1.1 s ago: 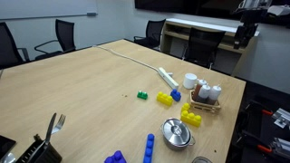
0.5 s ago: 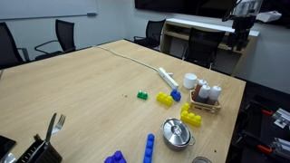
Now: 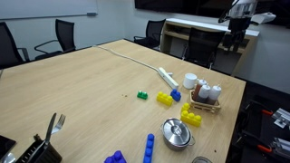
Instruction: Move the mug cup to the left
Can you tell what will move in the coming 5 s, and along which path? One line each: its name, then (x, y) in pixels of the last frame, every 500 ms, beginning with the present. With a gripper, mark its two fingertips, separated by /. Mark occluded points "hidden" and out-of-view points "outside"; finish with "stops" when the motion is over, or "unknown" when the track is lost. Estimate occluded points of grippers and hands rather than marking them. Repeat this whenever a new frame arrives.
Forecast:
white mug: (190, 81) (190, 81) (190, 81) (190, 81) (190, 81) (190, 81) (190, 81) (190, 80) (189, 76) (189, 69) (186, 64)
gripper: (234, 51)/(226, 55) (229, 55)/(218, 56) (212, 63)/(199, 63) (212, 63)/(198, 62) (204, 66)/(190, 65) (195, 72)/(182, 71) (191, 77)/(180, 76) (186, 78)/(181, 77) (185, 77)/(184, 77) (186, 70)/(185, 70) (182, 58)/(181, 58)

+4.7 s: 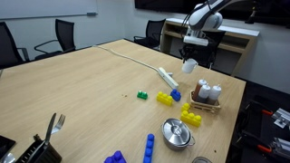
white mug: (189, 66) (183, 62) (178, 66) (175, 70) (174, 72) (166, 76) (152, 81) (138, 92) (129, 102) (129, 109) (130, 111)
gripper: (185, 63)/(184, 63) (178, 58)/(178, 58) (173, 64)/(172, 65) (172, 71)/(172, 72) (172, 71)/(172, 71) (165, 75)/(164, 76) (154, 80)/(154, 81) (141, 94)/(141, 95) (132, 105)/(133, 105) (134, 111)/(134, 112) (134, 111)/(135, 112)

